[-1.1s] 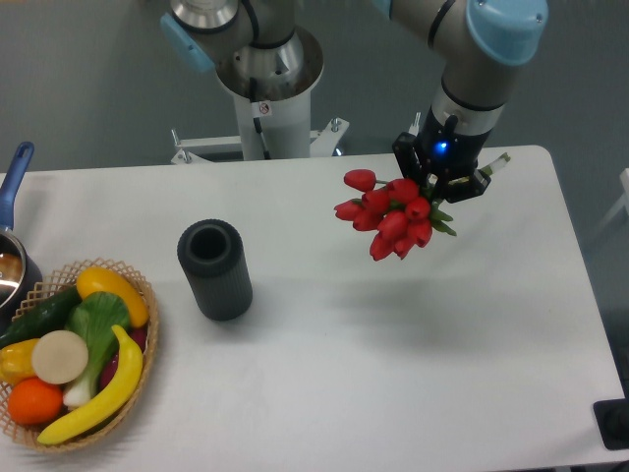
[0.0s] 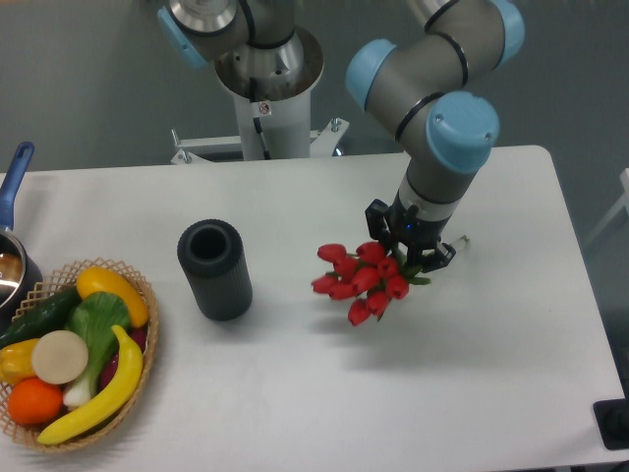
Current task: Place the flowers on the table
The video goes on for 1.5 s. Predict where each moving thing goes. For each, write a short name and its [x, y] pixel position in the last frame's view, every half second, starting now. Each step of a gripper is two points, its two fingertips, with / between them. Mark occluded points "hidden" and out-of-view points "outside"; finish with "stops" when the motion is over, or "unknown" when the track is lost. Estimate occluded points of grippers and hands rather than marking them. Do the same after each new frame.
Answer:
red tulip bouquet: [374, 276] [387, 325] [381, 322] [381, 322]
robot gripper: [402, 257]/[412, 264] [366, 252]/[416, 288] [389, 245]/[441, 279] [421, 220]/[477, 254]

